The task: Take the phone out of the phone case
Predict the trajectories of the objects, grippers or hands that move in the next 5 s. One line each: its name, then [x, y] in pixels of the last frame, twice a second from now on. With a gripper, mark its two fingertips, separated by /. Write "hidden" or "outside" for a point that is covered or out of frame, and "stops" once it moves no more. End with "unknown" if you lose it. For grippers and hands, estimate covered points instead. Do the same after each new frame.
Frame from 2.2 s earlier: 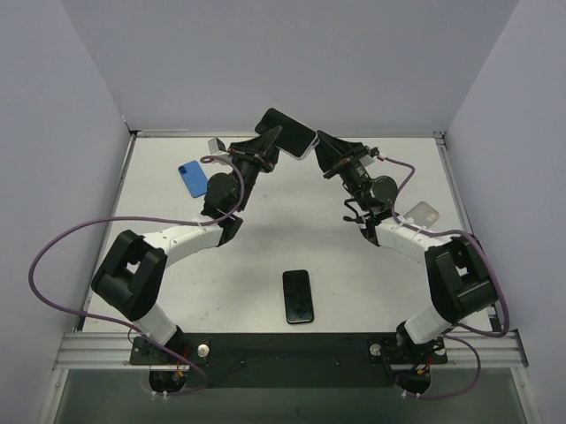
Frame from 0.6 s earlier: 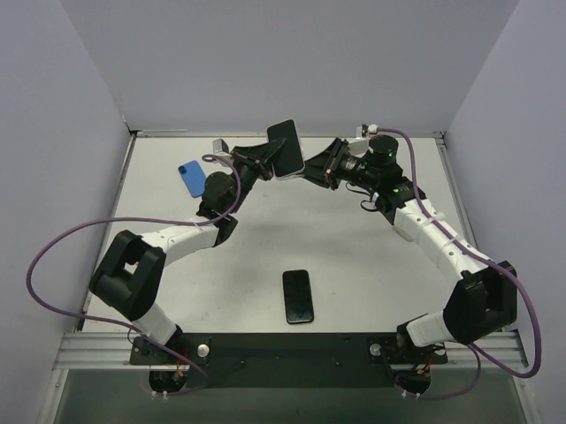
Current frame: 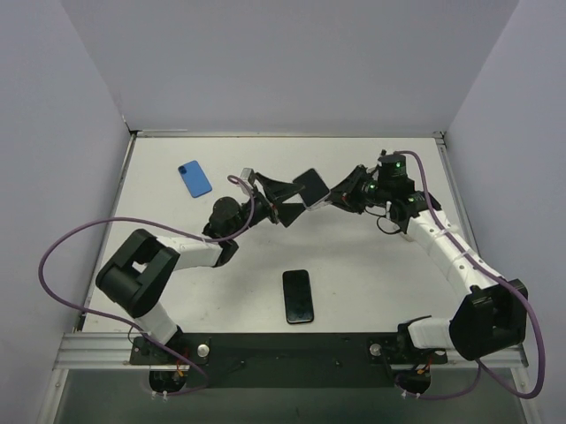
light blue phone: [311, 188] [338, 211] [324, 229] [313, 232] [312, 232] [310, 232] [309, 232] [309, 232] [313, 232] [315, 232] [309, 232]
clear case with white ring: [312, 189] [339, 211] [325, 229] [314, 232] [313, 232] [312, 232] [310, 232] [311, 232] [315, 232] [319, 232] [329, 229]
robot's left gripper: [307, 203]/[303, 185] [299, 213]/[302, 196] [290, 227]/[304, 210] [285, 242]/[301, 226] [288, 245]/[301, 233] [295, 245]/[308, 237] [299, 240]/[309, 236] [308, 238]/[312, 237] stops
robot's right gripper: [324, 196]/[326, 198] [344, 215]/[347, 217] [327, 234]/[331, 234] [318, 237]/[322, 236] [309, 242]/[313, 242] [311, 245]/[314, 245] [311, 245]/[314, 245] [313, 246]/[316, 245] [315, 245]/[319, 245] [322, 244]/[325, 244] [322, 243]/[325, 243]

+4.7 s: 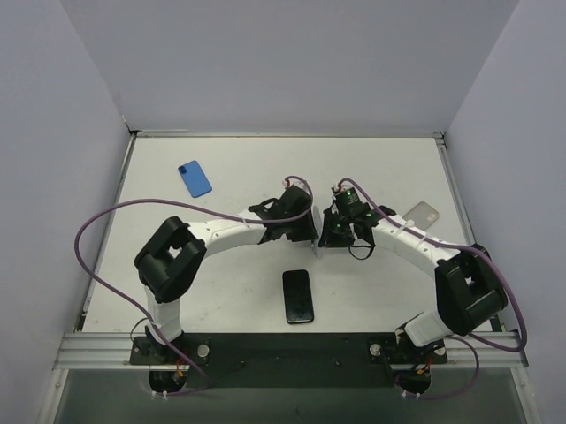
light blue phone: [315, 232] [305, 232] [290, 229] [244, 222] [199, 221] [188, 225] [183, 229] [185, 232] stops
clear case with white ring: [320, 232] [335, 226] [352, 219] [367, 206] [378, 201] stops
robot's left gripper: [311, 237]/[315, 236] [309, 232]/[312, 232] [286, 236]/[286, 236] [242, 214]/[242, 214] [185, 226]/[185, 226] [176, 229]/[176, 229] [172, 239]/[179, 226] [157, 234]/[171, 214] [164, 222]/[182, 203] [172, 218]/[190, 199] [172, 218]/[190, 199]
robot's right gripper: [322, 245]/[325, 245] [327, 240]/[330, 240] [353, 232]/[356, 233] [372, 212]/[374, 214] [374, 205]/[388, 222] [345, 202]/[371, 217] [295, 275]/[327, 273] [284, 304]/[316, 295] [283, 303]/[315, 293] [278, 300]/[311, 293] [278, 302]/[308, 296]

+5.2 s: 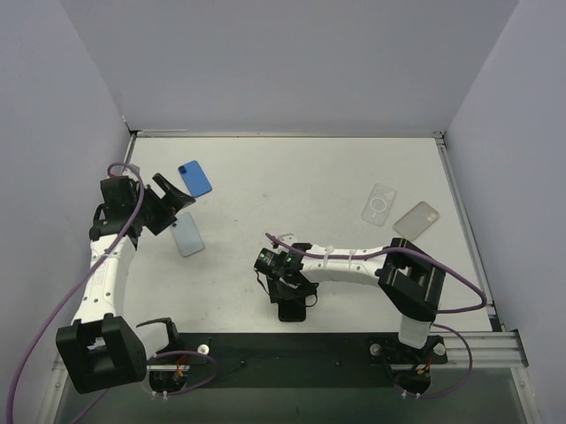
teal phone: [292, 295] [293, 289] [294, 284] [294, 284] [294, 284] [297, 281] [294, 270] [288, 252] [284, 227] [280, 206] [278, 202]
black phone case: [292, 295] [293, 289] [294, 284] [294, 284] [294, 284] [297, 281] [294, 270] [288, 252] [284, 227] [280, 206] [278, 202]
robot's left gripper: [176, 218]/[194, 200] [238, 263]/[253, 248] [243, 258]/[257, 243] [242, 259]/[257, 242] [245, 260]/[260, 245] [269, 273]/[283, 259] [287, 270]/[293, 264] [287, 257]/[288, 255] [280, 211]/[281, 209] [271, 191]/[271, 190] [269, 187]/[269, 186]
robot's right gripper: [281, 299]/[304, 294] [283, 289]/[306, 284] [282, 289]/[308, 282] [282, 290]/[310, 284] [284, 288]/[307, 286] [289, 282]/[312, 279] [282, 283]/[304, 280] [284, 268]/[315, 266] [306, 230]/[316, 235] [306, 224]/[309, 227] [300, 218]/[300, 220]

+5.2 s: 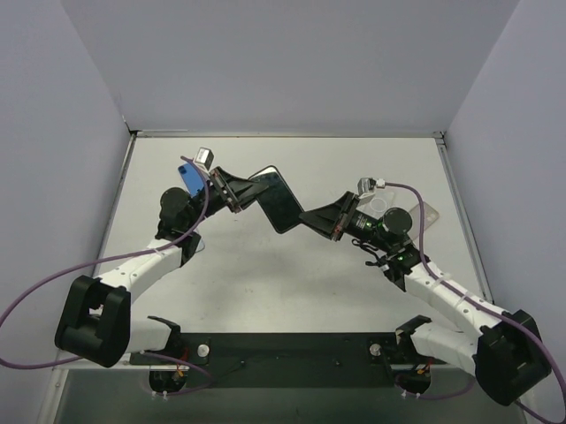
teal phone: [277, 200] [268, 177] [265, 163] [265, 147] [271, 131] [273, 125] [273, 121] [275, 123] [280, 148] [288, 183] [309, 201]
black phone case: [277, 200] [268, 177] [265, 163] [265, 147] [271, 131] [273, 125] [273, 121] [275, 123] [280, 148] [288, 183] [309, 201]
robot's left gripper: [268, 185]/[268, 184] [255, 162]/[254, 161] [254, 156]/[252, 154] [252, 140]/[250, 138] [256, 122]/[255, 121] [258, 114]/[256, 113] [258, 108]/[256, 107] [264, 112]/[263, 111] [268, 120]/[266, 119] [293, 192]/[286, 175] [286, 231]/[283, 212]
robot's right gripper: [300, 214]/[300, 216] [294, 180]/[292, 183] [295, 167]/[293, 170] [298, 147]/[294, 151] [305, 132]/[301, 135] [308, 127]/[304, 130] [308, 126]/[306, 129] [300, 138]/[301, 141] [296, 149]/[296, 151] [301, 205]/[302, 207] [327, 210]/[328, 213]

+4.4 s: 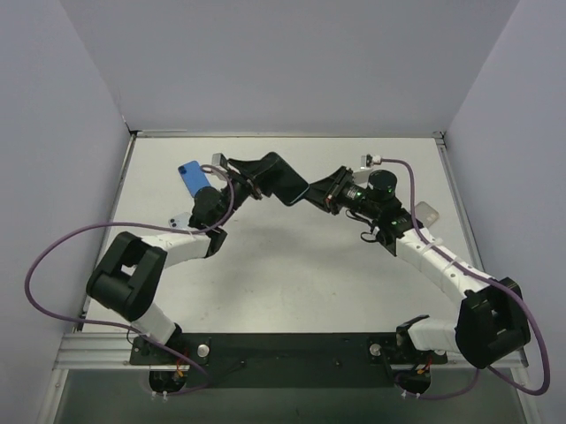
teal phone: [282, 178] [303, 197] [319, 219] [326, 244] [318, 244] [311, 244] [310, 244] [309, 244] [309, 244] [310, 245] [300, 240]
black phone case: [282, 178] [303, 197] [319, 219] [327, 244] [319, 244] [312, 244] [310, 244] [310, 244] [311, 244] [313, 245] [324, 238]
robot's left gripper: [283, 168]/[278, 158] [290, 222]/[285, 202] [285, 232]/[283, 214] [284, 232]/[297, 216] [293, 255]/[307, 238] [298, 258]/[309, 244] [297, 258]/[307, 250] [300, 255]/[309, 250] [304, 252]/[310, 250] [308, 256]/[311, 255] [308, 247]/[309, 247]
robot's right gripper: [298, 189]/[299, 192] [322, 211]/[324, 214] [329, 215]/[332, 216] [334, 245]/[337, 244] [322, 248]/[326, 248] [313, 254]/[316, 254] [312, 258]/[316, 257] [312, 258]/[315, 257] [311, 259]/[315, 258] [313, 263]/[317, 262] [316, 253]/[319, 253]

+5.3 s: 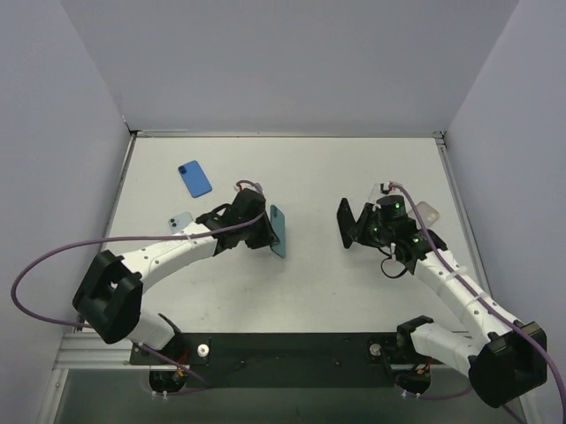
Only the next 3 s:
teal phone: [278, 231] [258, 241] [246, 246] [235, 248] [227, 252] stops
black phone case: [346, 223] [362, 234] [367, 241] [368, 245] stops
robot's left gripper: [277, 241]/[278, 241] [254, 248]/[255, 247] [245, 258]/[245, 257] [232, 259]/[232, 258] [224, 265]/[230, 261] [201, 262]/[224, 249] [189, 225]/[214, 218]
robot's right gripper: [349, 232]/[353, 233] [371, 238]/[374, 240] [373, 252]/[393, 268] [378, 246]/[399, 263] [378, 246]/[398, 263] [378, 247]/[399, 263] [382, 238]/[406, 253]

